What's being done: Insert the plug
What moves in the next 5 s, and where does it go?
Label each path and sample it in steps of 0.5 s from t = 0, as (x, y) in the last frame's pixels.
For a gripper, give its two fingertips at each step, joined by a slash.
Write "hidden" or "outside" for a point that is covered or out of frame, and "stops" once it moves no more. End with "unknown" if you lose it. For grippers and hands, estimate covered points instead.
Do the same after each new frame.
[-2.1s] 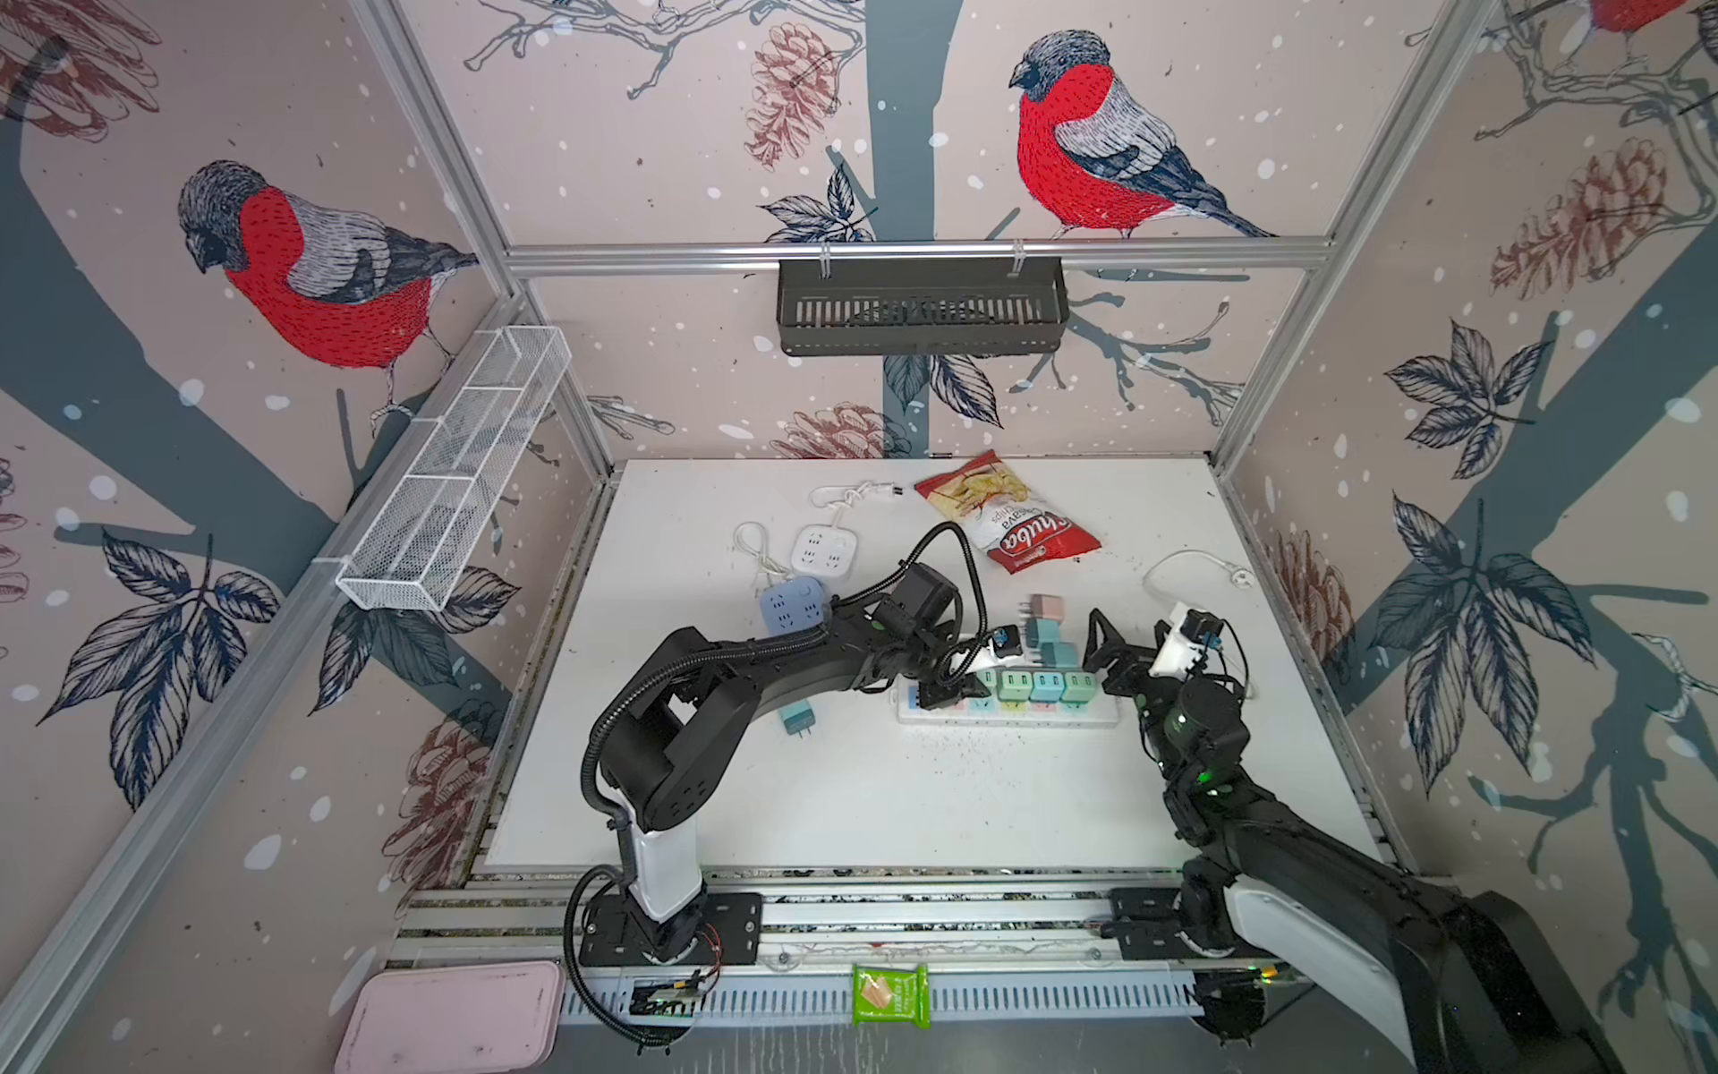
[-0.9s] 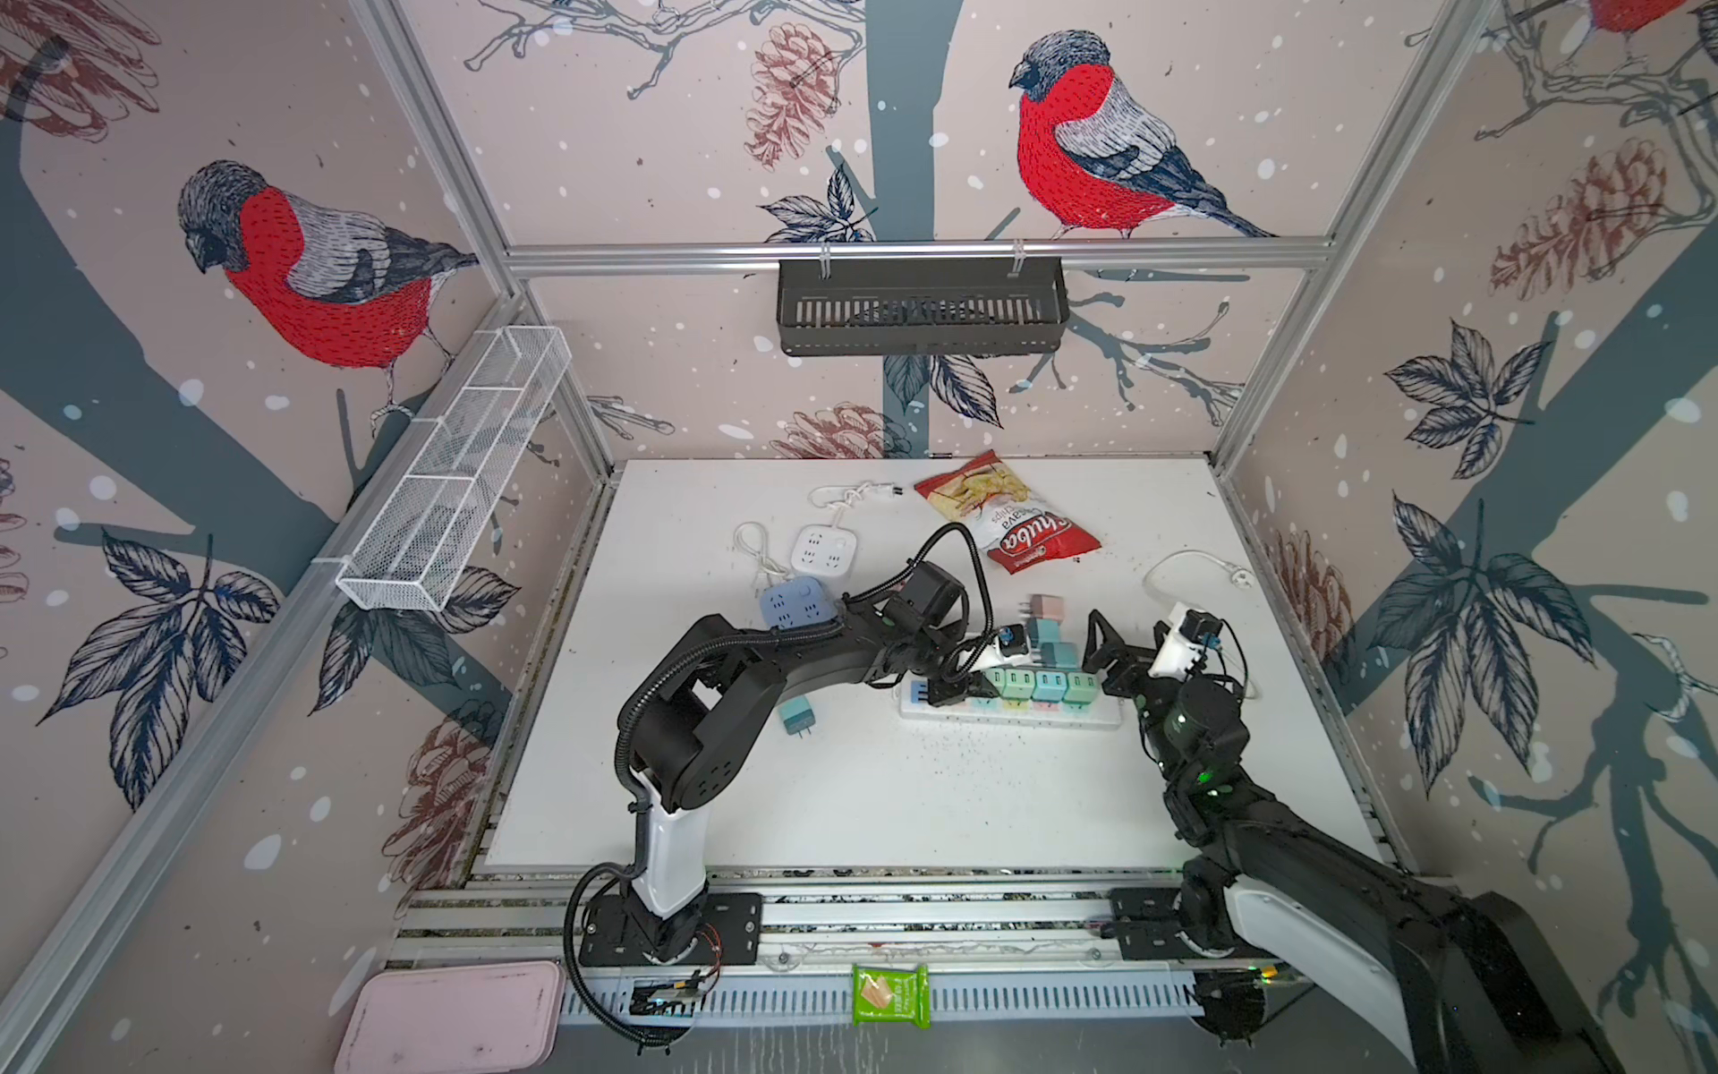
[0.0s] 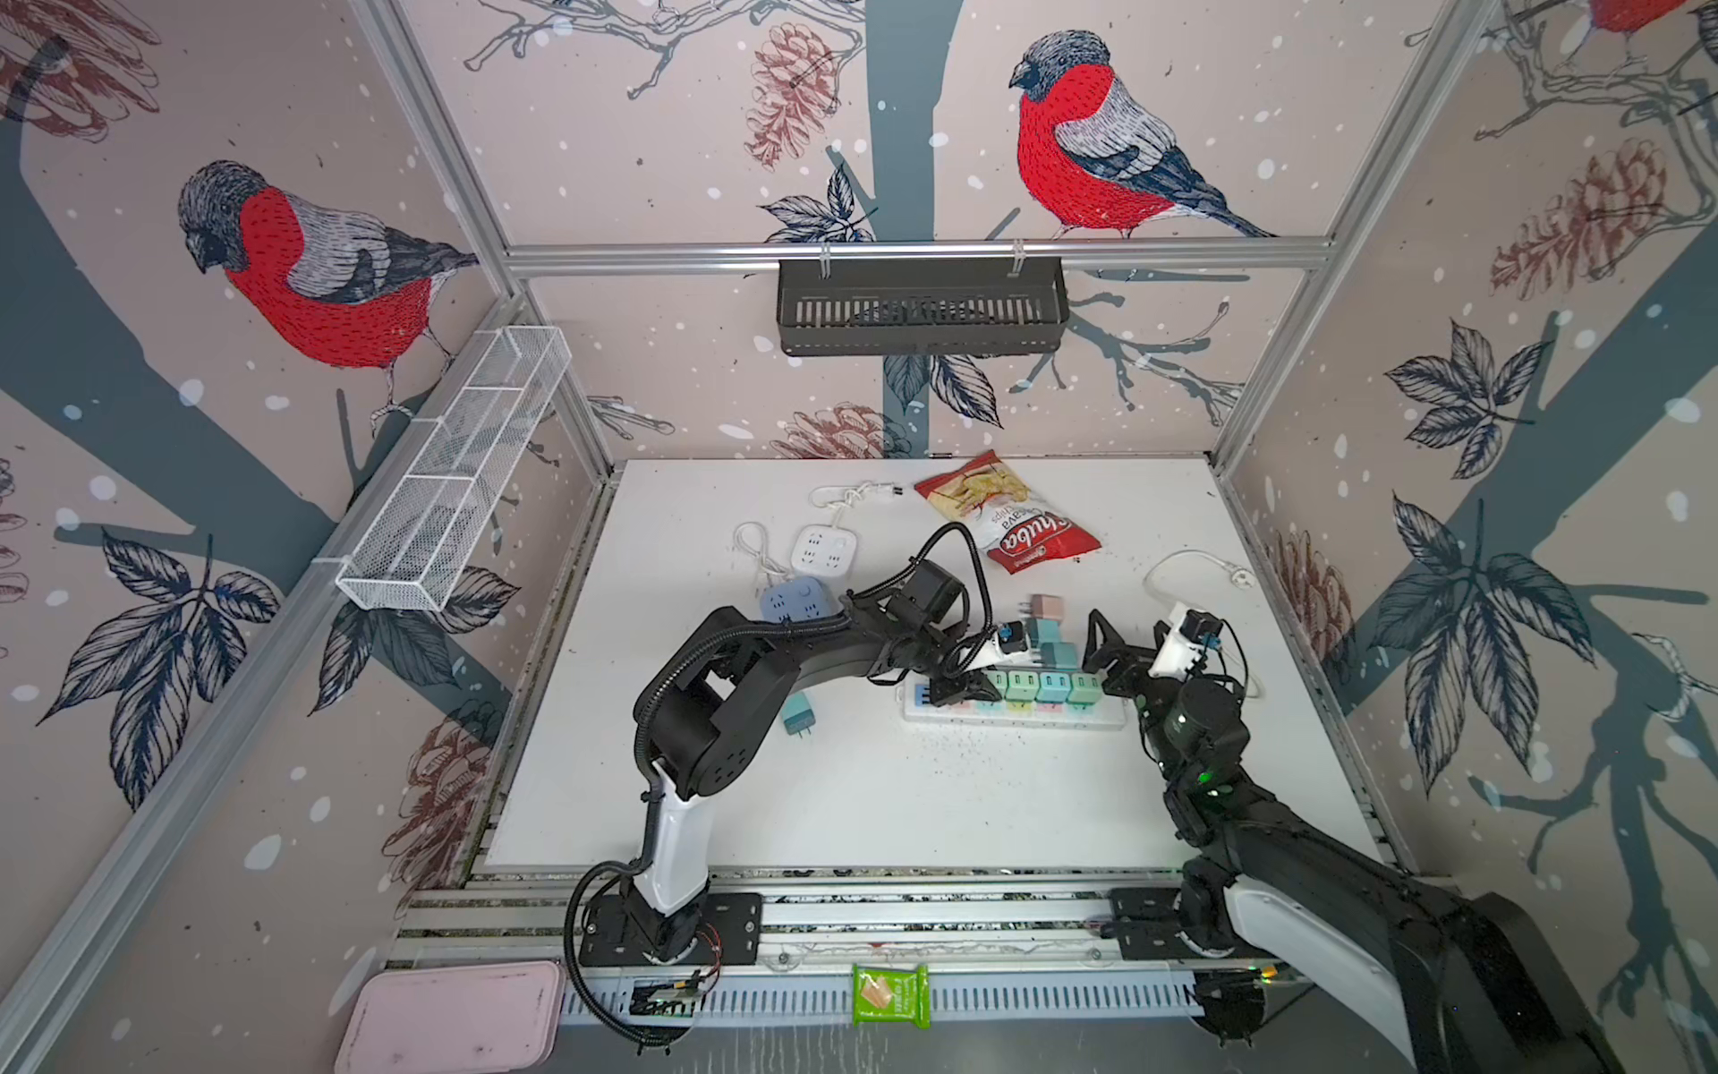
robot's left gripper: (999, 681)/(1000, 699) (996, 680)/(997, 706) (995, 616)/(1007, 687) (842, 536)/(911, 552) (713, 607)/(779, 575) (695, 631)/(755, 597) (657, 654)/(705, 606) (656, 656)/(701, 607) (655, 664)/(698, 613) stops
robot's right gripper: (1094, 613)/(1156, 624) (1094, 613)/(1156, 624) (1094, 614)/(1156, 624) (1081, 599)/(1141, 610) (1024, 553)/(1077, 570) (892, 605)/(951, 590) (832, 642)/(885, 622) (779, 656)/(832, 635) (765, 698)/(814, 674) (767, 722)/(806, 701) (773, 721)/(799, 707)

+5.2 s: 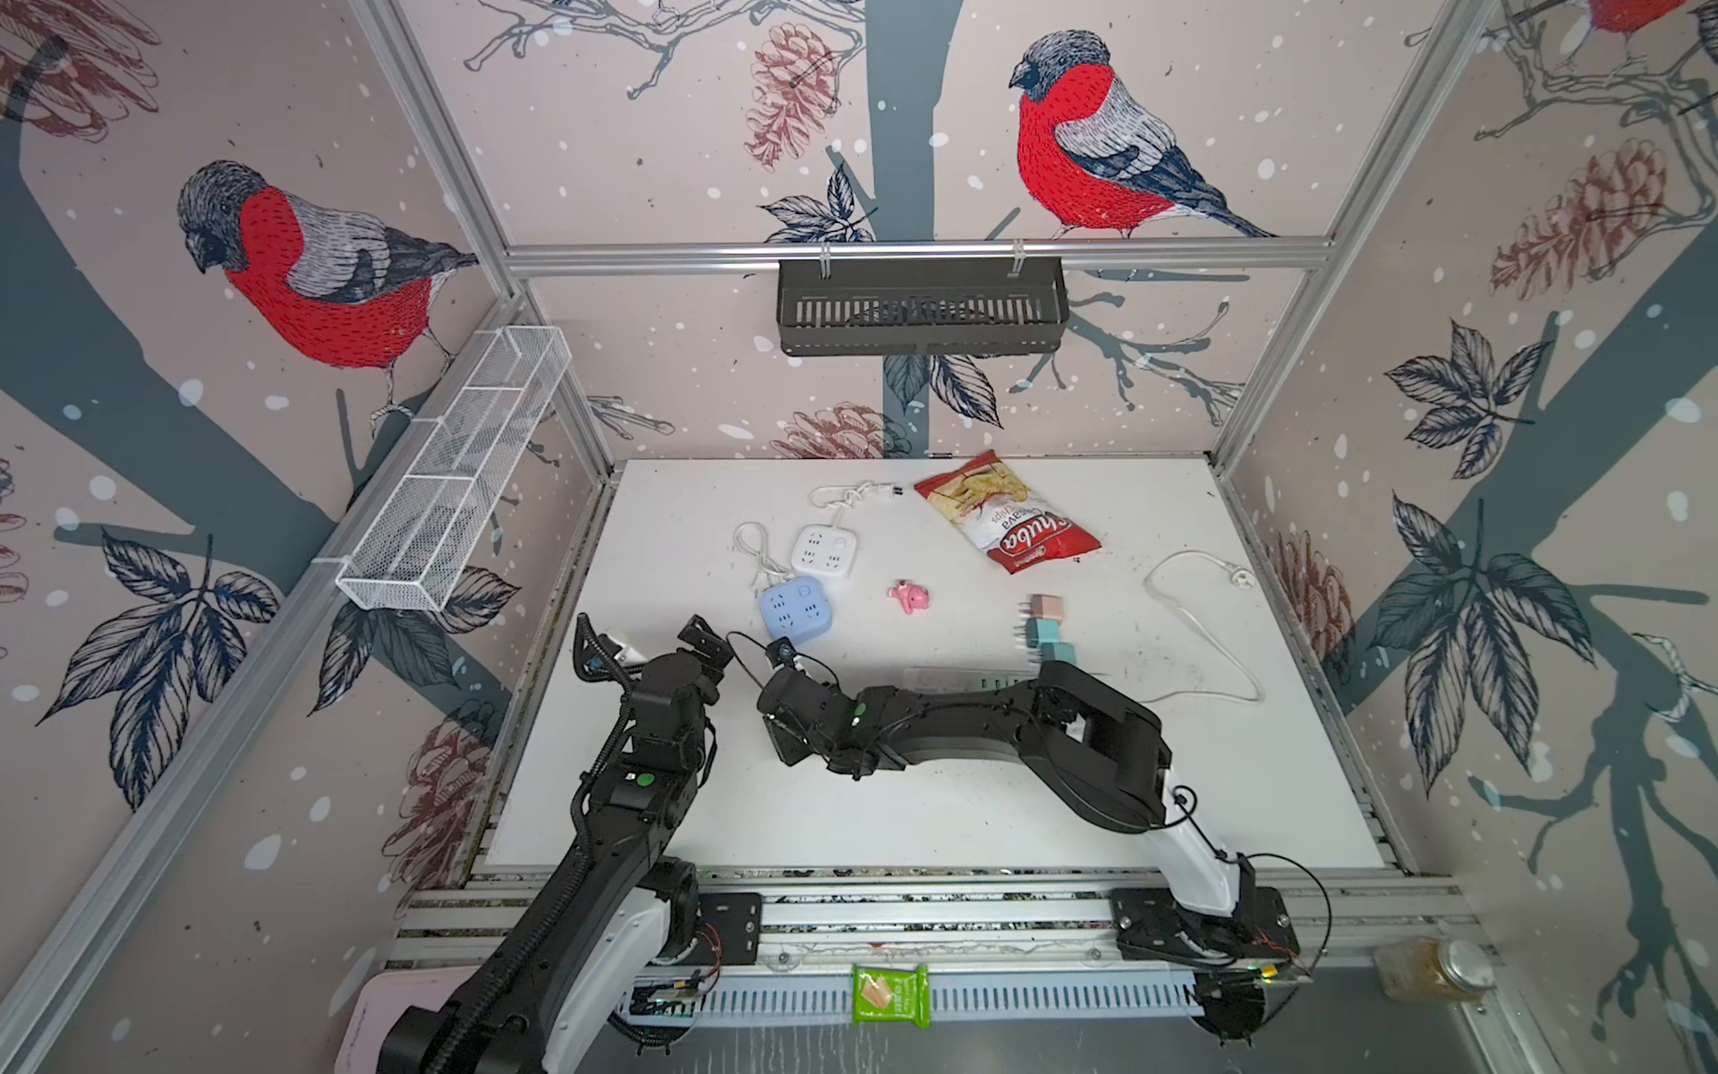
teal plug: hidden hidden hidden (912, 676) (982, 668) (994, 677) (989, 693) (996, 695) (1003, 691) (989, 679) (964, 666)
robot's left gripper: (655, 670)/(697, 619) (656, 668)/(698, 617) (673, 647)/(720, 604) (747, 604)/(795, 591) (866, 598)/(907, 621) (964, 643)/(1000, 693) (994, 666)/(1024, 722) (989, 659)/(1021, 713) (1004, 675)/(1023, 707) (1011, 683)/(1023, 702) (913, 623)/(931, 636)
robot's right gripper: (768, 726)/(802, 707) (776, 732)/(802, 716) (808, 720)/(833, 703) (900, 682)/(928, 665) (978, 673)/(1008, 658) (974, 689)/(1001, 667) (972, 712)/(997, 685) (985, 713)/(1010, 685) (988, 712)/(1014, 684) (987, 707)/(1026, 670) (991, 705)/(1059, 654)

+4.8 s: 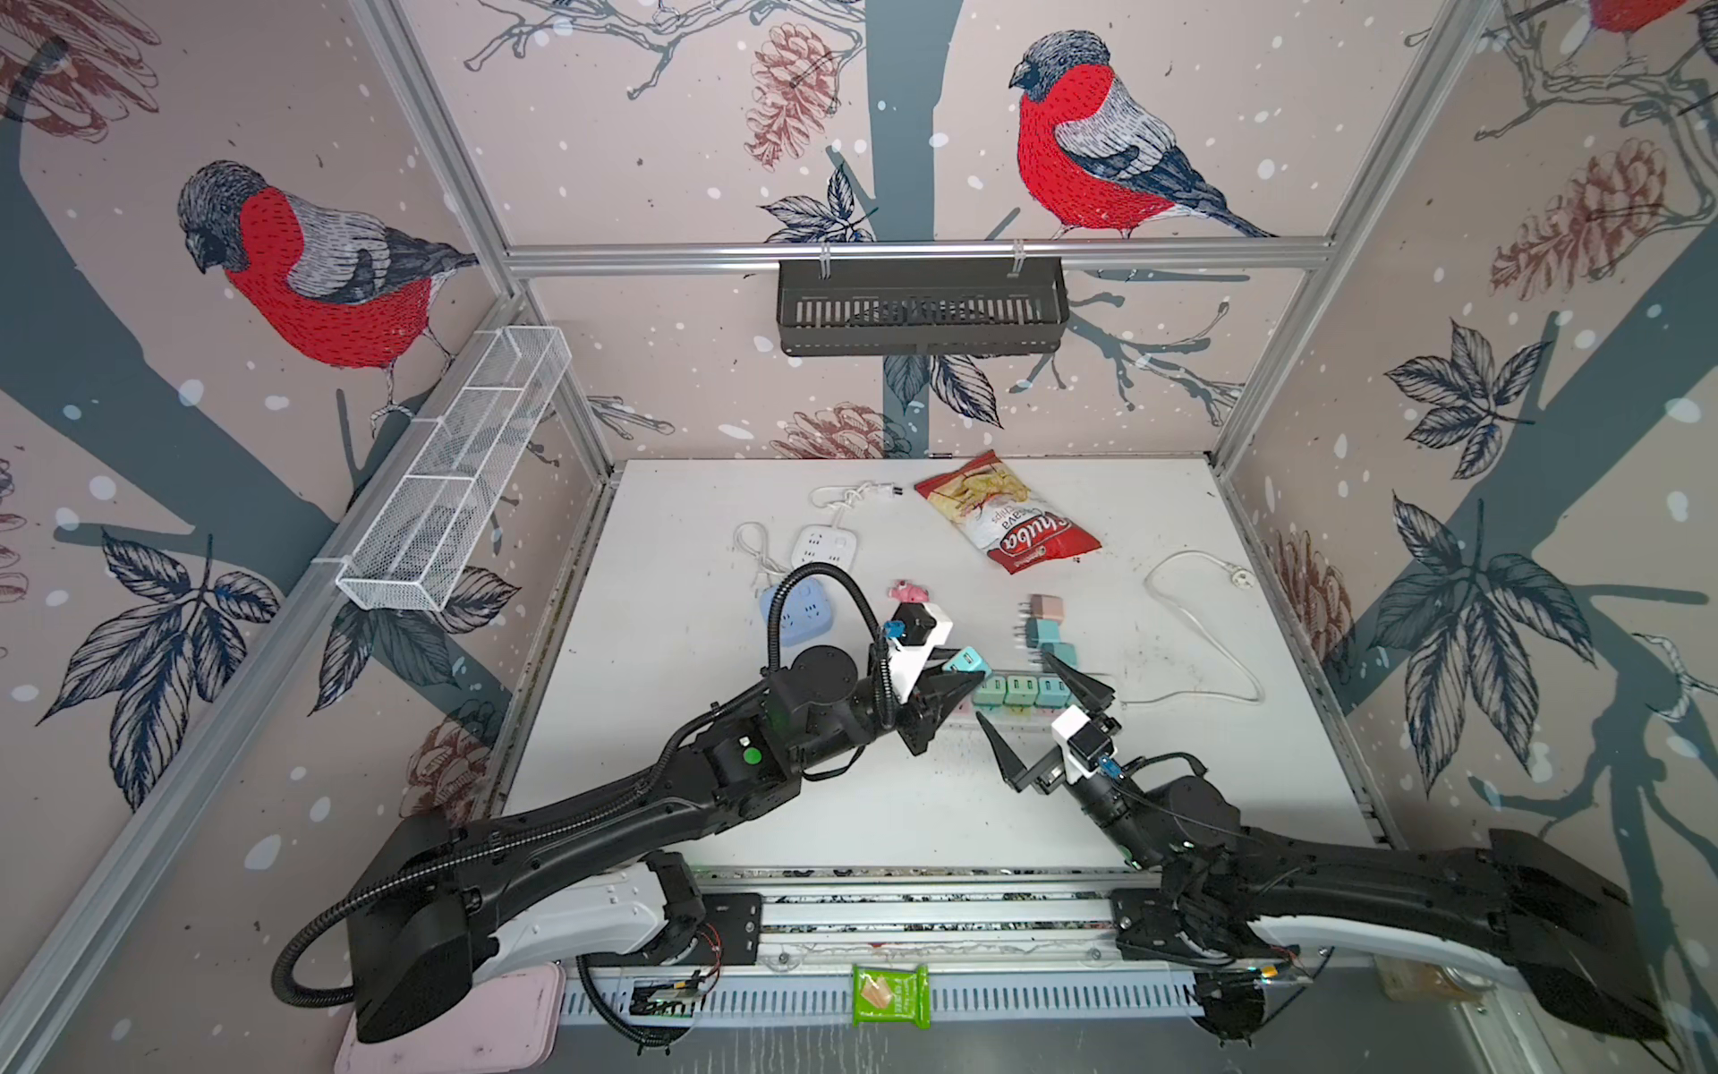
robot's left gripper: (966, 654)/(982, 672) (892, 612)/(911, 623) (869, 640)/(885, 654) (923, 635)/(932, 655) (946, 658)/(950, 679) (959, 669)/(960, 690) (963, 689)/(963, 710) stops
robot's right gripper: (979, 713)/(1044, 656) (1059, 643)/(1134, 625) (1143, 615)/(1211, 633) (1180, 613)/(1244, 628) (1164, 611)/(1228, 627) stops

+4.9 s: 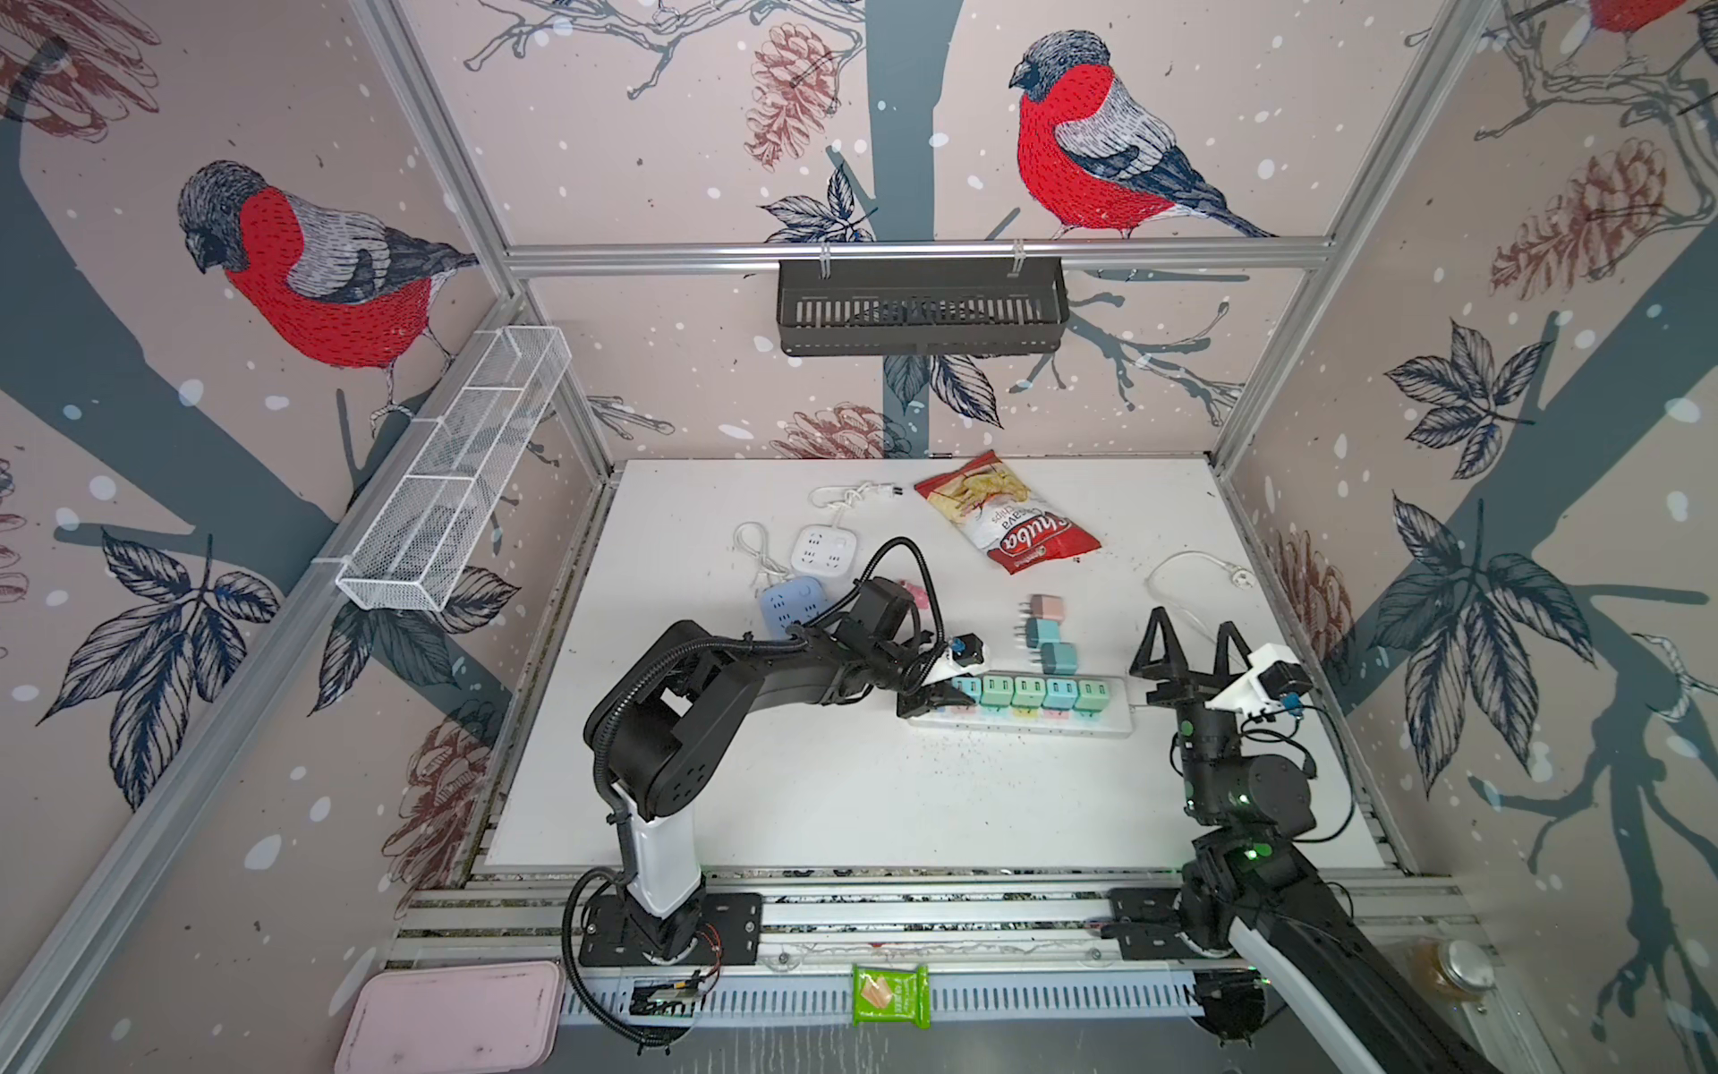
long white power strip: (1020, 701) (1025, 724) (1030, 748) stops
light green plug: (996, 690) (1002, 715) (1009, 739) stops
teal plug: (966, 690) (972, 716) (977, 742) stops
blue square socket block: (795, 609) (795, 609) (795, 609) (795, 609) (795, 609) (795, 612) (802, 634) (807, 667) (806, 692) stops
robot's left gripper: (969, 685)/(970, 704) (966, 690)/(969, 709) (980, 736)/(982, 757) (971, 659)/(991, 730) (762, 557)/(821, 550) (747, 574)/(799, 553) (756, 608)/(808, 587) (771, 648)/(827, 633) (774, 652)/(832, 634) (713, 684)/(779, 670) (699, 667)/(766, 651)
robot's right gripper: (1158, 609)/(1223, 623) (1158, 609)/(1222, 623) (1158, 609)/(1222, 623) (1165, 607)/(1229, 627) (1105, 530)/(1151, 554) (980, 548)/(1019, 539) (992, 558)/(1034, 547) (1027, 551)/(1082, 556) (1041, 579)/(1099, 600) (1052, 615)/(1114, 641) (1051, 648)/(1115, 675)

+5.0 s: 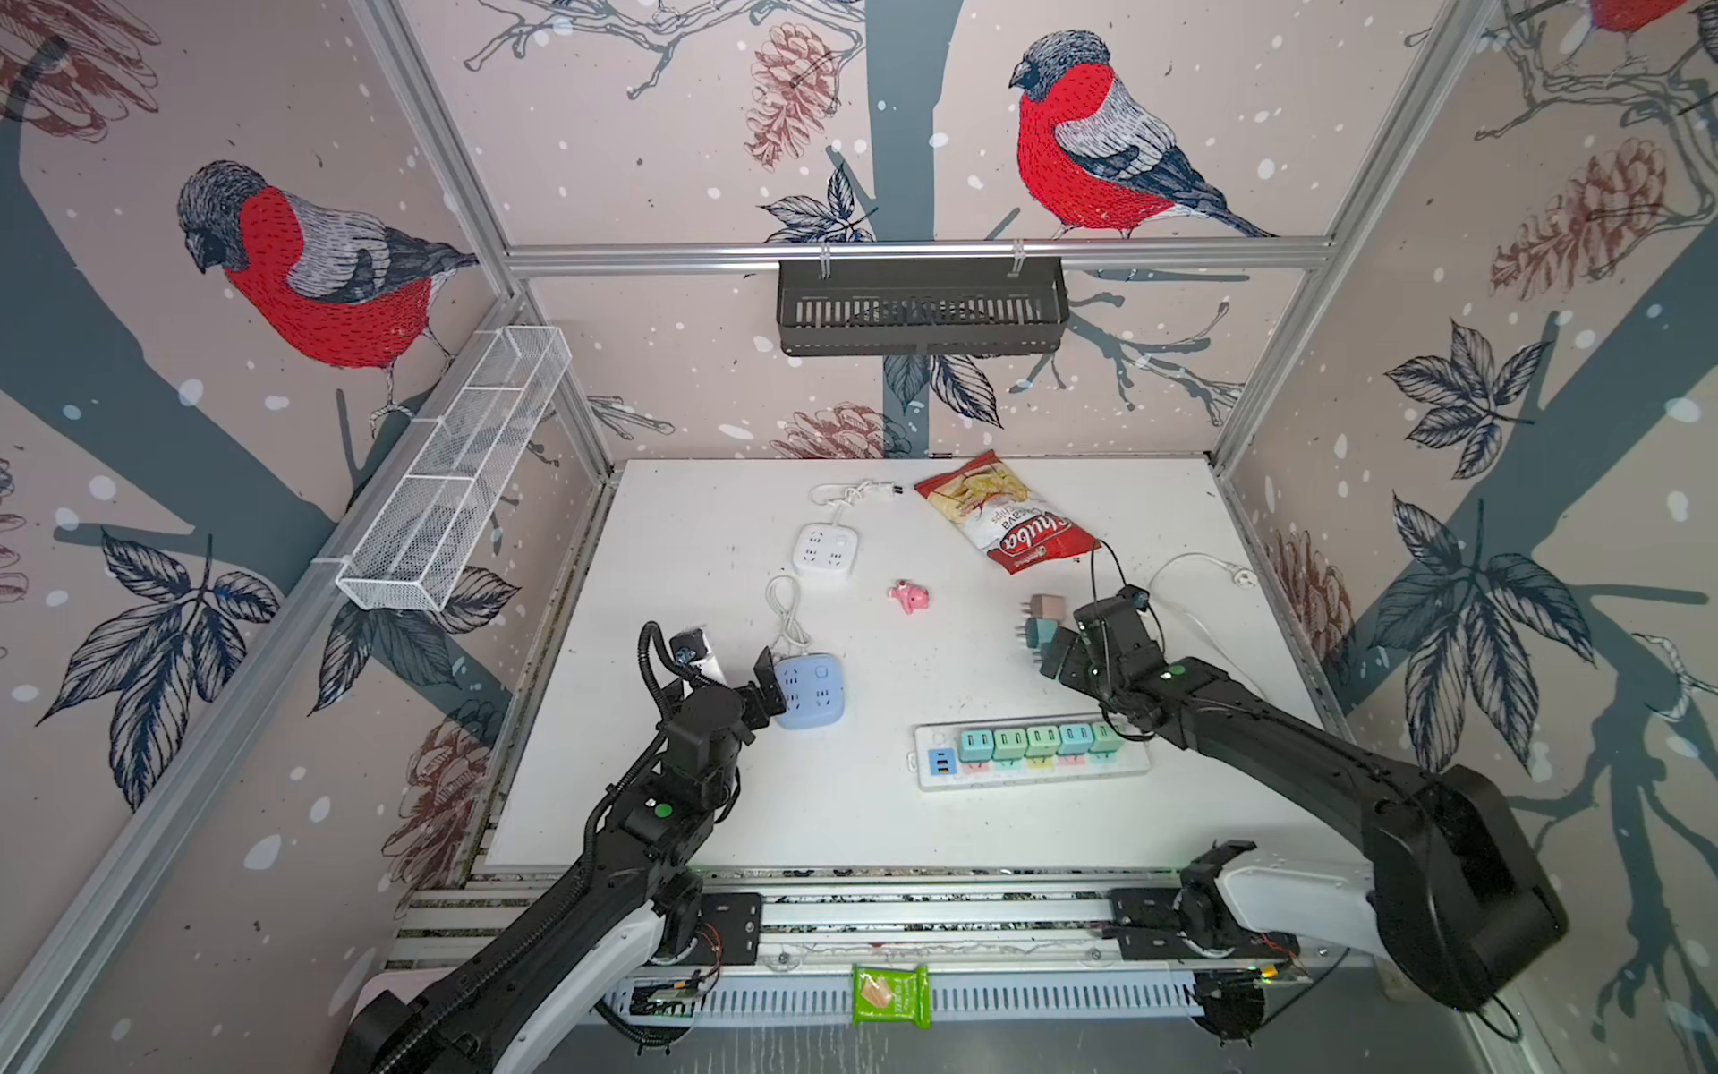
robot's right gripper: (1051, 648)/(1115, 675) (1051, 658)/(1115, 684) (1050, 665)/(1112, 693) (1020, 648)/(1082, 670) (1074, 666)/(1140, 694) (1087, 656)/(1149, 689) (1080, 653)/(1133, 675) (1084, 650)/(1128, 667) (1093, 650)/(1121, 661) (1068, 598)/(1097, 608) (1009, 620)/(1040, 614)

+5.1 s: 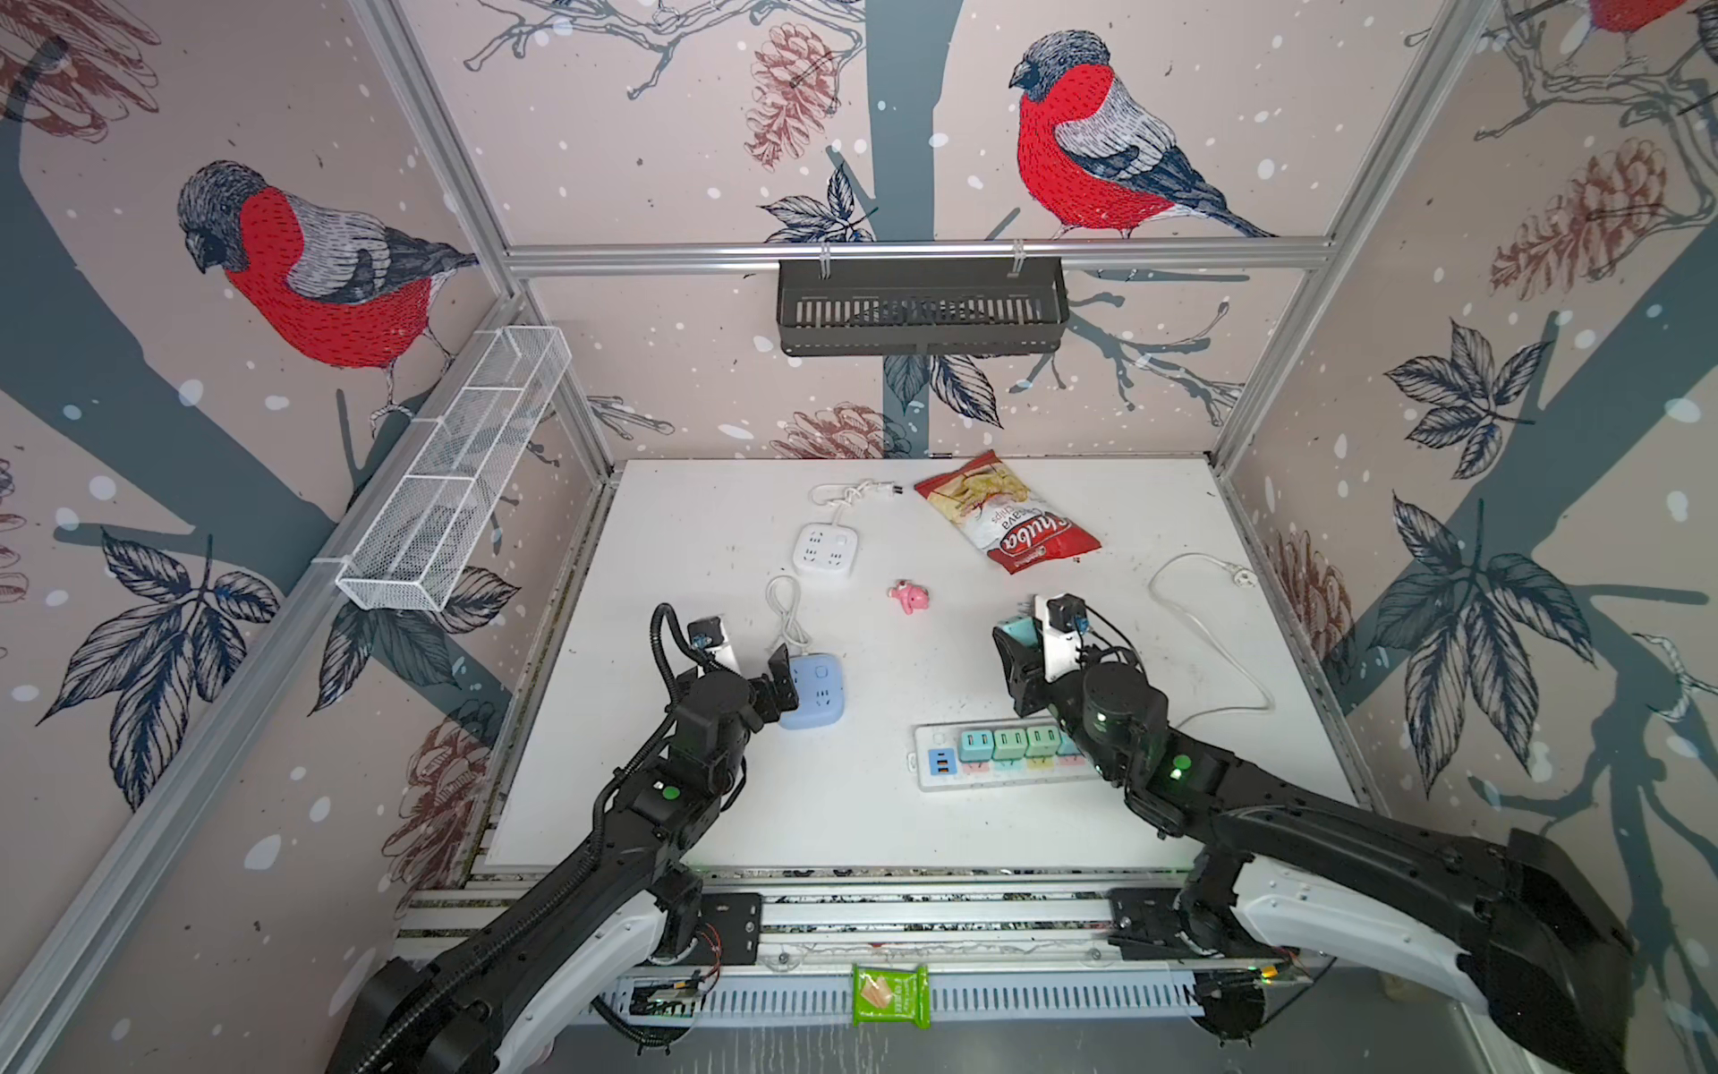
teal plug: (1017, 634) (989, 662) (965, 687) (957, 698) (944, 705) (940, 710) (927, 683) (889, 558) hidden hidden hidden
robot's left gripper: (716, 658)/(783, 647) (768, 620)/(822, 624) (865, 659)/(902, 685) (903, 678)/(938, 708) (922, 695)/(953, 720) (932, 695)/(959, 716) (942, 697)/(958, 710) (881, 529)/(900, 536) (880, 533)/(897, 545) (851, 612)/(858, 631) (817, 639)/(824, 658)
robot's right gripper: (996, 630)/(1026, 620) (953, 665)/(978, 639) (945, 701)/(966, 670) (937, 714)/(957, 681) (921, 722)/(941, 689) (919, 720)/(939, 687) (916, 733)/(952, 679) (988, 686)/(1060, 631) (1042, 638)/(1115, 604) (1118, 615)/(1188, 630) (1107, 613)/(1172, 626)

